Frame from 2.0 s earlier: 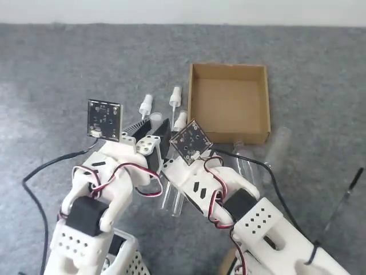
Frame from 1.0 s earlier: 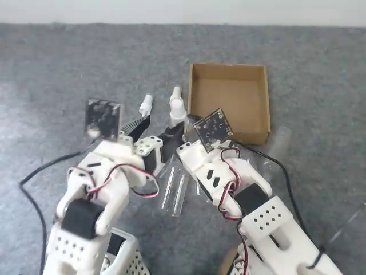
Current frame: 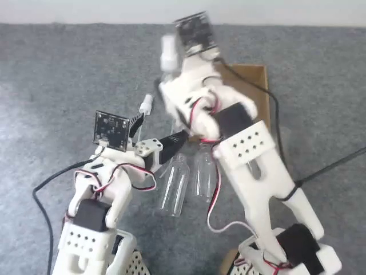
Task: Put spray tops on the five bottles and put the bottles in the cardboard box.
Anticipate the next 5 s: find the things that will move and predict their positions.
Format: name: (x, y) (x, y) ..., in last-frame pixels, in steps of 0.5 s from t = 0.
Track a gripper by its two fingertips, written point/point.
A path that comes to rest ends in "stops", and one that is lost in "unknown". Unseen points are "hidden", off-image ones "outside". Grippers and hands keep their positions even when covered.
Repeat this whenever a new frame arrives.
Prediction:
clear plastic bottle: (174, 90) (175, 109) (206, 78) (212, 79) (212, 80) (213, 81) stops
white spray top: (169, 55) (168, 80) (207, 50) (212, 56) (213, 57) (214, 58) (214, 59) hidden hidden hidden hidden
left gripper: (143, 113)/(188, 132) (142, 111)/(183, 132) (125, 113)/(157, 117) (83, 120)/(93, 120) stops
right gripper: (157, 81)/(183, 72) (149, 96)/(178, 87) (190, 60)/(215, 57) (196, 61)/(220, 60) (196, 62)/(220, 61) (197, 63)/(220, 62) (197, 63)/(221, 63) (197, 64)/(221, 64) (198, 65)/(221, 65) (198, 65)/(221, 65) (199, 53)/(223, 52)

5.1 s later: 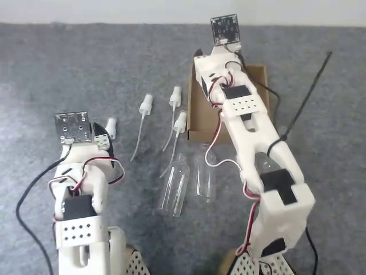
right gripper: (199, 50)/(224, 49) (206, 36)/(237, 32) (239, 93)/(268, 87) (278, 142)/(298, 139) (277, 153)/(298, 152) (337, 171)/(352, 178) (343, 169)/(364, 176) outside outside outside outside

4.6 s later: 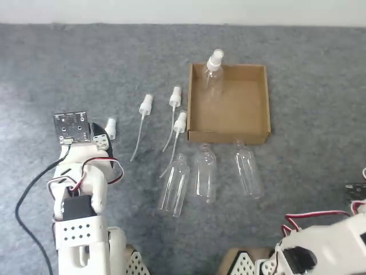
white spray top: (108, 141) (108, 141) (108, 141) (108, 141) (108, 141) (103, 138) (98, 135) hidden hidden hidden hidden
left gripper: (83, 123)/(92, 123) (85, 122)/(95, 122) (91, 123)/(103, 123) (100, 121)/(116, 121) (103, 122)/(120, 122) (101, 123)/(114, 124) (102, 125)/(111, 126) (118, 151)/(128, 152) (119, 157)/(129, 158) (119, 157)/(129, 158) (123, 158)/(132, 160)
right gripper: outside outside (328, 172)/(352, 176) (314, 166)/(342, 167) (310, 167)/(341, 167) (310, 167)/(340, 167) (312, 167)/(341, 167) (317, 167)/(343, 165) (312, 163)/(340, 155) (315, 151)/(342, 144) (317, 157)/(343, 147)

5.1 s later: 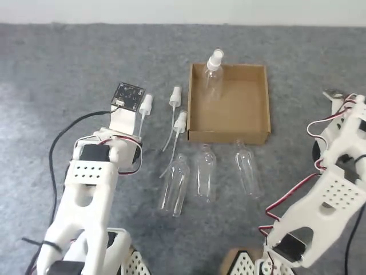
clear plastic bottle: (337, 156) (325, 136) (246, 127) (187, 150) (176, 156) (175, 155) (173, 155) (177, 151) (181, 147) (184, 142) (186, 136)
white spray top: hidden hidden hidden (79, 93) (94, 93) (113, 92) (132, 92) (147, 102) (161, 116) (166, 115) (170, 110)
left gripper: (124, 159)/(133, 160) (119, 154)/(129, 156) (101, 121)/(113, 120) (72, 87)/(87, 80) (80, 79)/(96, 70) (97, 76)/(114, 68) (115, 74)/(132, 66) (132, 87)/(150, 81) (148, 104)/(166, 101) (150, 107)/(177, 109) (149, 106)/(186, 113)
right gripper: (317, 158)/(343, 148) (305, 128)/(330, 119) (232, 122)/(253, 113) (170, 152)/(191, 139) (158, 158)/(180, 144) (157, 156)/(178, 142) (156, 154)/(176, 141) (160, 152)/(181, 138) (166, 150)/(186, 135) (169, 146)/(190, 129) (172, 140)/(193, 122)

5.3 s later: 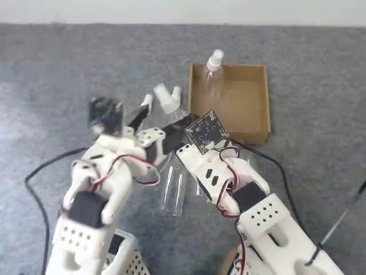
clear plastic bottle: (187, 132) (182, 138) (177, 144) (176, 146) (204, 91) (179, 78) (177, 102) (200, 95) (231, 80) (254, 68) (251, 69)
white spray top: (172, 107) (167, 114) (162, 120) (158, 122) (193, 56) (168, 48) (167, 71) (196, 66) (233, 55) (261, 46) (258, 47)
left gripper: (148, 105)/(192, 116) (138, 100)/(176, 106) (128, 96)/(161, 97) (102, 89)/(133, 86) (116, 107)/(146, 105) (156, 117)/(196, 139) (149, 109)/(187, 134) (140, 112)/(179, 130) (131, 116)/(171, 127) (123, 120)/(165, 125) (123, 121)/(165, 125)
right gripper: (173, 136)/(194, 117) (167, 140)/(189, 122) (161, 144)/(184, 127) (158, 146)/(181, 126) (185, 84)/(212, 74) (159, 78)/(189, 65) (156, 98)/(185, 86) (183, 88)/(209, 81) (217, 72)/(241, 69) (244, 59)/(266, 60) (241, 60)/(263, 61)

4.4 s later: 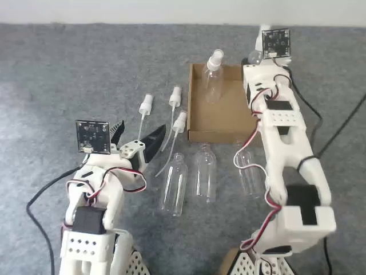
clear plastic bottle: (255, 68) (252, 69) (249, 70) (246, 71) (248, 74) (250, 76) hidden (252, 78) stops
white spray top: (262, 46) (258, 47) (255, 48) (252, 49) (253, 53) (255, 56) stops
right gripper: (245, 59)/(266, 60) (242, 60)/(263, 60) (239, 60)/(260, 61) (236, 61)/(257, 62) (236, 63)/(258, 64) (238, 59)/(261, 59) (244, 48)/(271, 47) (246, 71)/(275, 67) (236, 135)/(259, 128) (231, 179)/(250, 170) (249, 180)/(269, 174)

